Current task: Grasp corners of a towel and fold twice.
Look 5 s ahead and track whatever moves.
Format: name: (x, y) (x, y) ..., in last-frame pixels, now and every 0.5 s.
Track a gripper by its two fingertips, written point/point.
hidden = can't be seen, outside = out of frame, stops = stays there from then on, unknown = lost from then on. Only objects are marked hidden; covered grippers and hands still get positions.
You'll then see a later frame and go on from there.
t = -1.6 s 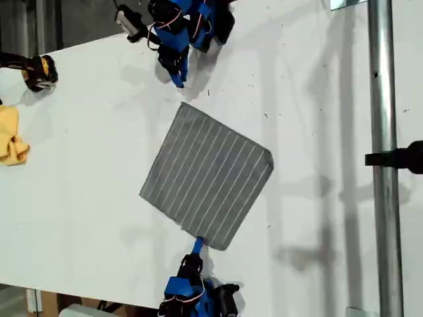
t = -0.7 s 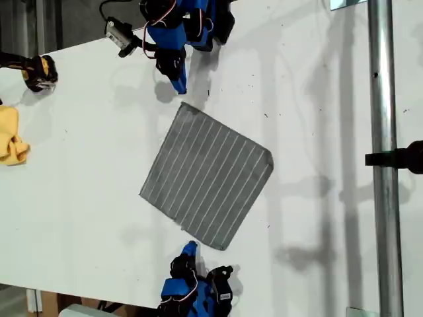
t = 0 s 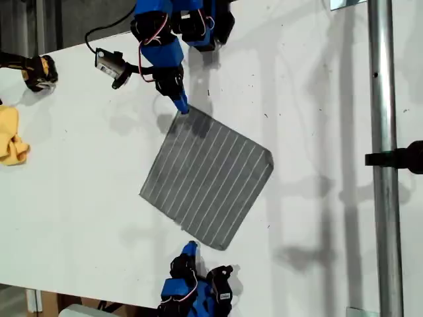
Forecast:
robot's right gripper: (184, 109)/(184, 109) (199, 130)/(199, 130) (225, 146)/(225, 146) (243, 148)/(243, 148) (246, 152)/(262, 165) (252, 150)/(269, 164) (250, 151)/(265, 165) (249, 150)/(259, 161) (246, 136)/(250, 142) (245, 135)/(245, 135) (240, 142)/(240, 142)

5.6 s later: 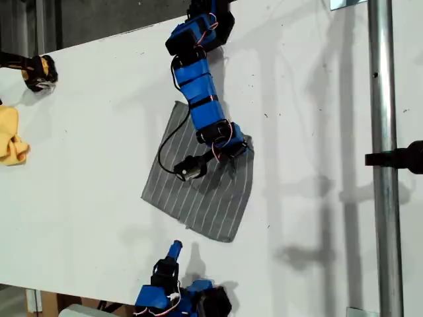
gray striped towel: (200, 170) (200, 170) (200, 170) (200, 170) (200, 170) (200, 170) (200, 170) (200, 171) (202, 171) (202, 168) (195, 161)
robot's left gripper: (181, 237)/(181, 237) (194, 237)/(194, 237) (206, 242)/(205, 243) (210, 239)/(198, 250) (218, 236)/(208, 247) (219, 238)/(211, 249) (222, 238)/(215, 248) (222, 235)/(221, 236) (224, 226)/(223, 226) (209, 222)/(208, 223) (182, 206)/(181, 207)
robot's right gripper: (239, 144)/(239, 144) (239, 145)/(239, 145) (239, 145)/(240, 145) (239, 145)/(240, 145) (239, 144)/(240, 144) (239, 144)/(240, 144) (239, 144)/(239, 144) (237, 145)/(237, 145) (237, 151)/(237, 152) (226, 138)/(226, 138) (198, 119)/(198, 119)

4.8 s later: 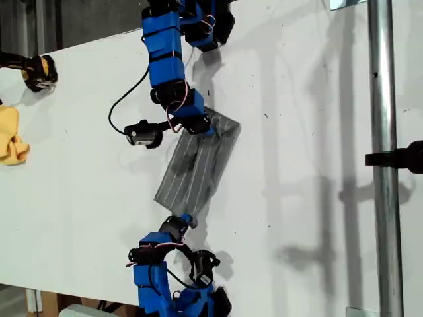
gray striped towel: (198, 163) (189, 158) (177, 154) (179, 156) (182, 157) (184, 159) (181, 162) stops
robot's left gripper: (191, 214)/(191, 215) (164, 197)/(164, 197) (147, 191)/(147, 192) (164, 196)/(163, 196) (171, 199)/(170, 200) (170, 200)/(169, 202) (159, 210)/(155, 222) (146, 221)/(142, 235) (168, 246)/(167, 256) (190, 237)/(189, 242) (190, 237)/(189, 242)
robot's right gripper: (208, 127)/(208, 127) (183, 110)/(183, 110) (163, 104)/(163, 104) (183, 105)/(183, 105) (202, 107)/(202, 107) (204, 108)/(204, 109) (196, 101)/(201, 118) (176, 82)/(175, 100) (198, 74)/(193, 87) (209, 76)/(202, 94) (206, 88)/(198, 108)

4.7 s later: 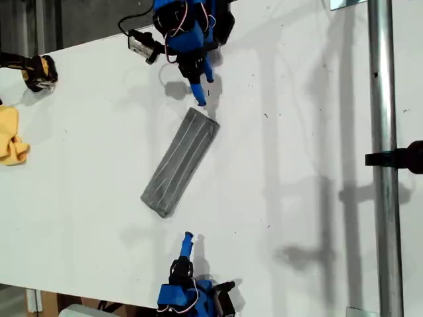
gray striped towel: (180, 162) (180, 162) (180, 162) (181, 161) (182, 159) (187, 156) (194, 152) (196, 151) (193, 151) (190, 151) (189, 151)
robot's right gripper: (210, 79)/(203, 99) (205, 99)/(197, 118) (207, 113)/(199, 131) (203, 123)/(196, 135) (204, 118)/(204, 118) (216, 91)/(216, 91) (216, 105)/(216, 105) (192, 142)/(192, 143) (186, 152)/(186, 152) (179, 156)/(178, 177) (151, 131)/(150, 140)

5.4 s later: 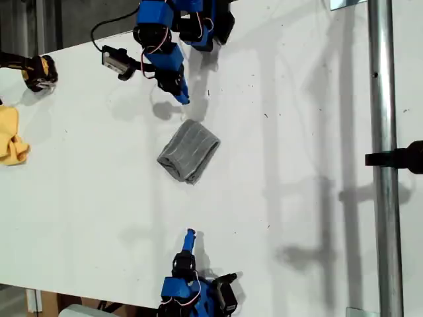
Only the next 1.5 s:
robot's left gripper: (192, 231)/(192, 234) (199, 234)/(200, 238) (204, 238)/(203, 241) (205, 239)/(203, 241)
robot's right gripper: (185, 95)/(185, 96) (200, 82)/(199, 84) stops

